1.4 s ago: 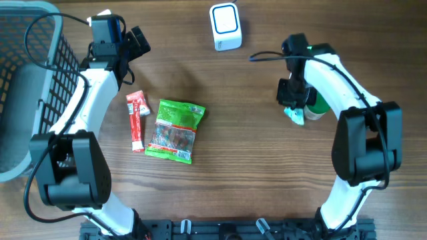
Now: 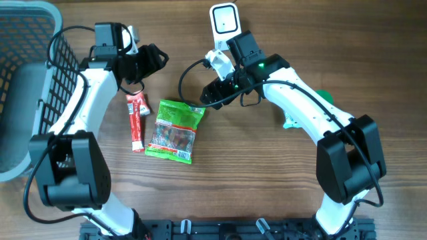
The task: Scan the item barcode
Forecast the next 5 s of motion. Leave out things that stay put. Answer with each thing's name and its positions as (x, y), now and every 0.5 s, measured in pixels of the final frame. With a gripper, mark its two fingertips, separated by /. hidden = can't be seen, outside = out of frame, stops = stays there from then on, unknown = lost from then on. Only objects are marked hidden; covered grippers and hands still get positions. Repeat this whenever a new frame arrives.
green snack bag: (175, 131) (175, 131) (175, 131) (178, 131) (189, 131) (193, 133) (198, 136) (198, 138) (199, 141) (208, 122) (239, 72)
robot's left gripper: (152, 66)/(166, 58) (163, 109)/(163, 109) (163, 138)/(163, 138) (168, 126)/(168, 126) (179, 121)/(179, 121) (158, 144)/(158, 144) (165, 134)/(165, 134) (170, 139)/(170, 139) (175, 139)/(175, 139) (177, 131)/(177, 131) (138, 48)/(138, 48)
robot's right gripper: (202, 100)/(218, 86) (194, 96)/(210, 82) (187, 112)/(194, 105) (200, 111)/(209, 106) (202, 109)/(214, 103) (200, 116)/(213, 110) (201, 123)/(213, 121) (205, 134)/(219, 134) (192, 134)/(203, 134) (202, 129)/(203, 129) (238, 89)/(239, 89)

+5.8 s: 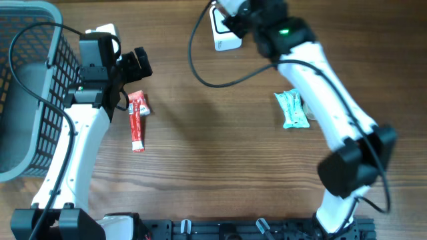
green snack bag: hidden (230, 3) (212, 3) hidden (263, 108) stops
robot's left gripper: (110, 64)/(144, 56) (111, 64)/(144, 56) (111, 64)/(144, 56) (111, 64)/(144, 56) (111, 64)/(144, 56) (111, 64)/(144, 56) (111, 64)/(144, 56) (111, 64)/(144, 56) (111, 64)/(144, 56) (109, 59)/(143, 50) (108, 100)/(108, 100)
robot's right gripper: (227, 0)/outside outside (216, 10)/(216, 9) (258, 43)/(259, 42) (252, 104)/(268, 97) (258, 87)/(287, 83) (256, 61)/(284, 59) (256, 61)/(284, 59) (254, 51)/(283, 49) (219, 77)/(228, 78) (171, 105)/(179, 103)

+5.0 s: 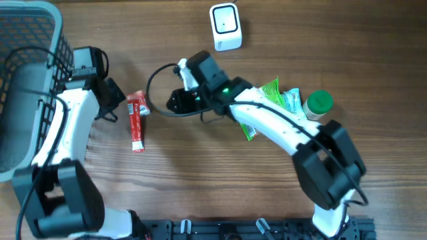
long red stick packet: (135, 126) (135, 126) (149, 122) (151, 122) (151, 122) (160, 114) (180, 93) (207, 66) (224, 60) (236, 49) (241, 10)
robot's left gripper: (109, 103)/(109, 103) (126, 137)/(126, 137) (145, 134)/(145, 134) (150, 133)/(150, 133) (150, 132)/(150, 132) (150, 132)/(150, 132) (150, 132)/(150, 132) (126, 76)/(127, 76) (134, 80)/(134, 80) (120, 85)/(149, 75) (120, 85)/(149, 75)
robot's right gripper: (168, 106)/(176, 104) (156, 128)/(163, 126) (154, 137)/(162, 135) (162, 133)/(167, 129) (160, 137)/(164, 132) (158, 136)/(162, 131) (163, 129)/(163, 129) (213, 84)/(214, 83) (230, 85)/(231, 84) (259, 61)/(260, 61) (259, 20)/(259, 19)

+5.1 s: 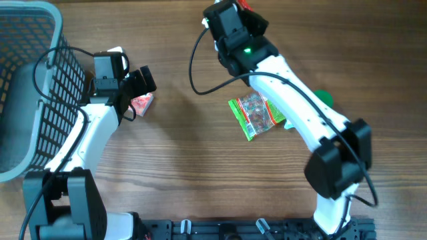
long red stick packet: (242, 2) (241, 23) (243, 31) (237, 34) (247, 65) (263, 103) (265, 110) stops
small red box: (141, 103) (141, 103) (141, 103) (141, 103) (141, 103) (141, 103) (141, 103) (141, 103) (146, 102) (161, 100) (175, 98)
robot's left gripper: (120, 85)/(149, 75) (119, 85)/(149, 75) (119, 85)/(149, 75) (119, 85)/(149, 75) (119, 84)/(149, 75) (119, 84)/(149, 75) (119, 84)/(149, 75) (126, 81)/(142, 76) (133, 105)/(135, 104) (164, 105)/(166, 105) (149, 88)/(175, 82)
robot's right gripper: (254, 20)/(254, 19) (244, 37)/(244, 36) (250, 41)/(250, 40) (244, 45)/(244, 45) (252, 37)/(253, 36) (269, 110)/(270, 110) (246, 95)/(264, 89) (215, 101)/(232, 97) (216, 106)/(233, 102) stops

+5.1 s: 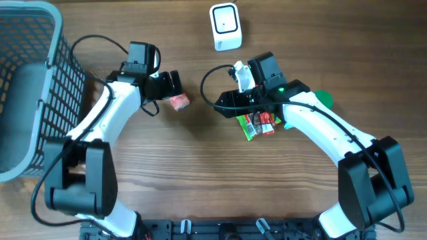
small red box: (177, 98) (177, 97) (168, 99) (157, 100) hidden (137, 103) (145, 101) (148, 100) hidden (164, 105) (166, 106)
robot's left gripper: (152, 94)/(180, 86) (167, 97)/(174, 93) (173, 98)/(173, 98) (154, 101)/(154, 101) (115, 94)/(124, 89) (123, 106)/(131, 101) (141, 101)/(147, 99) (144, 103)/(144, 103) (160, 98)/(160, 98) (166, 105)/(166, 105) (172, 109)/(176, 111)
robot's right gripper: (215, 107)/(232, 103) (216, 107)/(233, 103) (217, 106)/(234, 102) (231, 96)/(248, 94) (231, 96)/(250, 93) (231, 96)/(250, 93) (231, 96)/(250, 93) (231, 96)/(250, 93) (238, 94)/(257, 92) (264, 83)/(282, 86) (265, 82)/(283, 86)

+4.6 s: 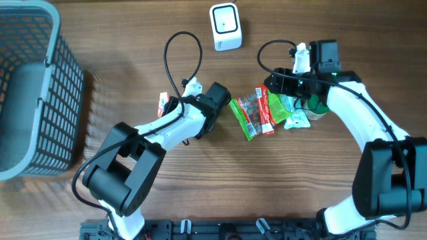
small red box: (164, 105) (166, 107) (168, 108) (169, 109) (171, 109) (171, 109) (171, 109) (173, 108) (181, 110) (191, 110) (201, 107)
robot's left gripper: (167, 106)/(167, 106) (171, 109)/(179, 112) (160, 94)/(181, 95) (163, 106)/(180, 103) (165, 104)/(179, 101) (166, 97)/(177, 95) (152, 100)/(165, 97) (153, 108)/(161, 105) (158, 95)/(163, 93) (175, 115)/(180, 114) (180, 111)/(184, 110)
robot's right gripper: (265, 82)/(283, 86) (265, 82)/(283, 85) (265, 82)/(283, 85) (265, 83)/(283, 86) (265, 83)/(283, 87) (265, 83)/(283, 87) (265, 84)/(283, 88) (265, 87)/(283, 91) (240, 97)/(257, 97) (220, 109)/(238, 106) (218, 112)/(234, 105)

